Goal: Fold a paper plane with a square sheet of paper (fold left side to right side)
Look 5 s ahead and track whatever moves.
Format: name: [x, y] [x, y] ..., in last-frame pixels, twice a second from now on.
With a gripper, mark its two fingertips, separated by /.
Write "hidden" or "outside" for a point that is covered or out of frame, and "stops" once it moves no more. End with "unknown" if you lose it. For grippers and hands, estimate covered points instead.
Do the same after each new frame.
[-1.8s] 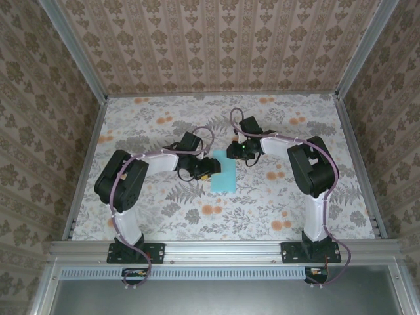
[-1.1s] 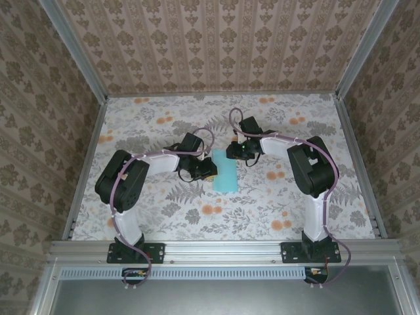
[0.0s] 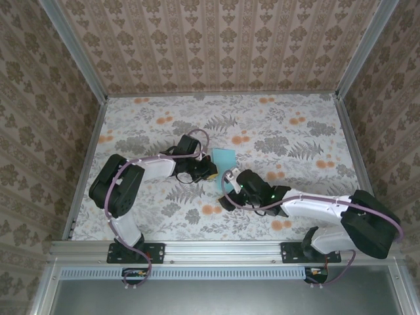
robot's left gripper: [217, 174]/[217, 174] [218, 174]/[218, 174] [218, 175]/[218, 175] [209, 179]/[215, 176] [215, 164]/[217, 164] [227, 167]/[228, 167] [227, 172]/[227, 172] stops
robot's right gripper: [222, 197]/[235, 185] [214, 195]/[225, 182] [218, 190]/[220, 188] [220, 193]/[220, 193] [221, 193]/[221, 193] [221, 193]/[221, 193] [225, 188]/[225, 188] [229, 184]/[229, 184] [232, 183]/[232, 183] stops

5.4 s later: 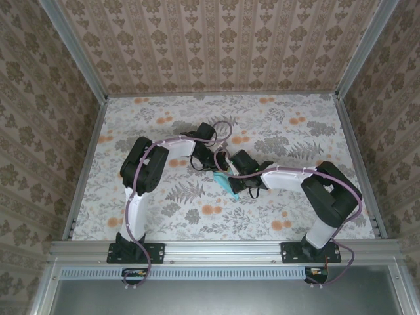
robot's left gripper: [228, 172]/[228, 172] [227, 172]/[229, 171] [218, 160]/[221, 160] [215, 172]/[216, 172] [223, 179]/[224, 178] [222, 181]/[223, 181] stops
robot's right gripper: [234, 182]/[234, 182] [234, 182]/[234, 182] [233, 182]/[233, 182] [233, 183]/[233, 182] [233, 183]/[233, 182] [233, 183]/[233, 182] [233, 183]/[233, 182] [233, 182]/[234, 182] [234, 175]/[238, 174] [233, 177]/[235, 177] [226, 191]/[227, 191]

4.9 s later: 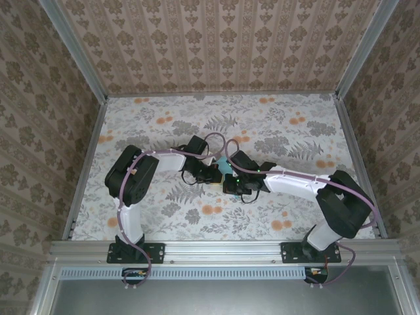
robot's right gripper: [225, 190]/[226, 190] [224, 190]/[225, 190] [226, 190]/[226, 190] [227, 190]/[228, 190] [228, 191]/[229, 191] [232, 194]/[233, 194] [235, 197]/[236, 197] [239, 201]/[239, 201] [234, 192]/[234, 192] stops

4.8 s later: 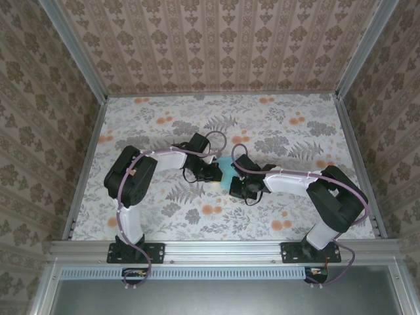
robot's left gripper: [220, 181]/[221, 181] [226, 186]/[227, 186] [226, 190]/[226, 190] [226, 189]/[226, 189] [224, 187]/[224, 188] [218, 184]/[219, 184] [212, 180]/[213, 180] [205, 175]/[208, 175] [197, 175]/[206, 173] [201, 178]/[210, 174] [207, 179]/[215, 175]
robot's right gripper: [234, 195]/[234, 195] [234, 195]/[234, 195] [233, 195]/[234, 195] [234, 195]/[234, 195] [232, 195]/[233, 195] [232, 195]/[232, 195] [232, 195]/[232, 195] [232, 195]/[232, 195] [232, 182]/[242, 181] [228, 183]/[234, 181] [232, 179]/[233, 179]

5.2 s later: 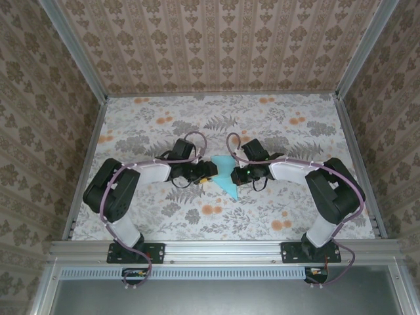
robot's left gripper: [210, 178]/[217, 174] [215, 176]/[220, 173] [220, 169]/[223, 168] [220, 168]/[223, 167] [218, 169]/[224, 166] [208, 166]/[213, 163] [216, 176]/[221, 173] [219, 176]/[225, 173] stops
robot's right gripper: [233, 179]/[233, 179] [234, 178]/[236, 178] [235, 175]/[244, 171] [228, 191]/[237, 186] [231, 186]/[232, 186] [229, 187]/[229, 187] [229, 189]/[229, 189] [230, 189]/[230, 189] [229, 188]/[232, 188] [229, 178]/[235, 178] [229, 180]/[230, 180]

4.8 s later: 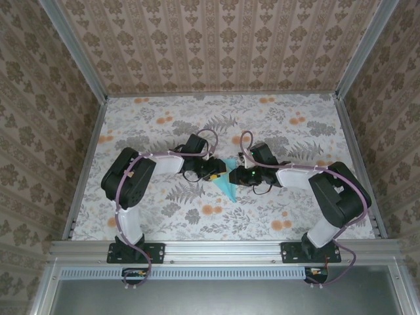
robot's left gripper: [219, 176]/[226, 172] [219, 176]/[226, 172] [219, 176]/[226, 172] [219, 176]/[226, 172] [219, 176]/[226, 172] [221, 166]/[225, 165] [228, 171]/[231, 170] [226, 175]/[229, 174] stops
robot's right gripper: [228, 180]/[231, 180] [231, 179]/[231, 179] [234, 182]/[234, 182] [234, 181]/[234, 181] [234, 182]/[234, 182] [234, 182]/[234, 182] [234, 182]/[234, 182] [234, 182]/[234, 182] [233, 176]/[239, 176] [227, 185]/[230, 185] [226, 192]/[229, 193]

